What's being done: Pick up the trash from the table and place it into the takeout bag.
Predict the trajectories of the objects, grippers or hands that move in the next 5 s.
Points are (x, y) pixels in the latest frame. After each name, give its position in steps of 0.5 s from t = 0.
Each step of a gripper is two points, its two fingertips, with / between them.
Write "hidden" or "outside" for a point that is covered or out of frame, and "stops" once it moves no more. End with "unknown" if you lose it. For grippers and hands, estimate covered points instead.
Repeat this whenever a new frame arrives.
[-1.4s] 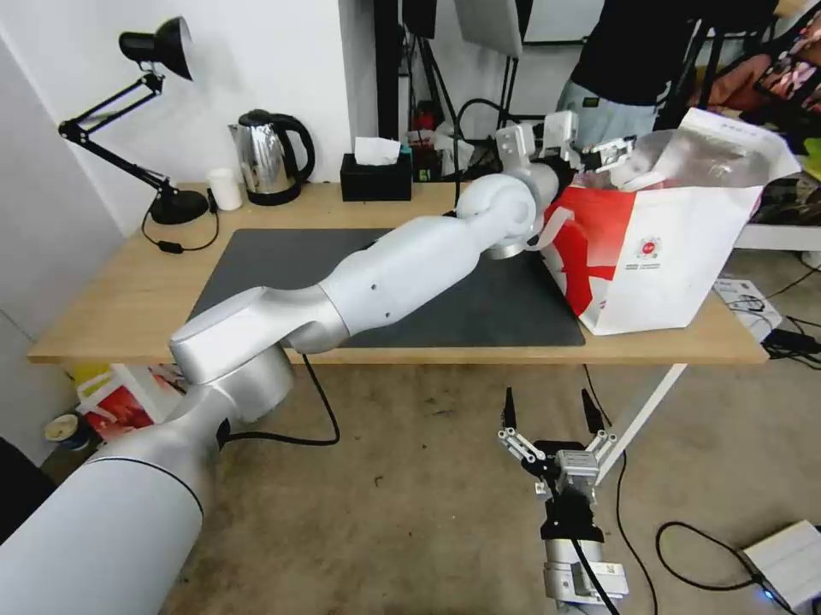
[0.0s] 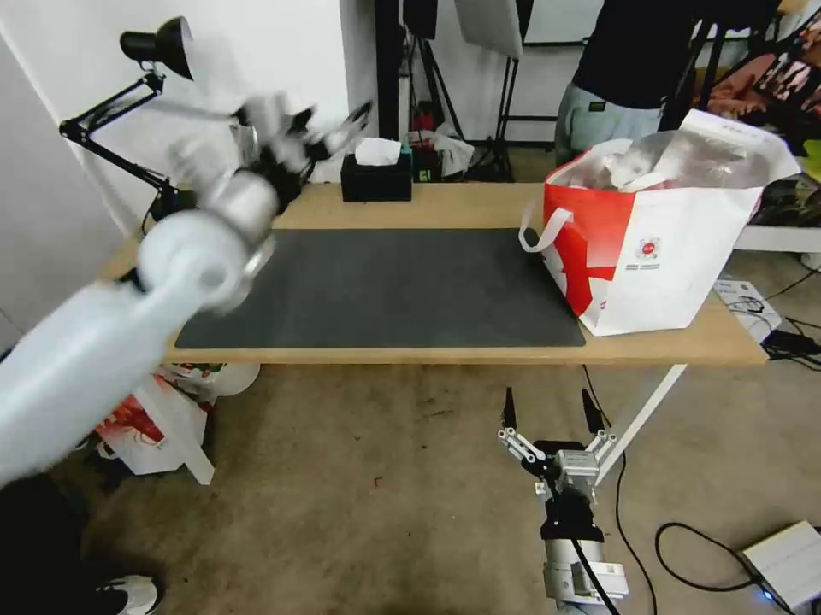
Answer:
left gripper: (313, 108)/(371, 103) (280, 181)/(347, 186) (297, 253)/(363, 269) (312, 307)/(375, 327) (298, 331)/(362, 347) (278, 348)/(343, 360) (257, 366)/(324, 372) (239, 382)/(308, 380) (242, 393)/(310, 388) stops

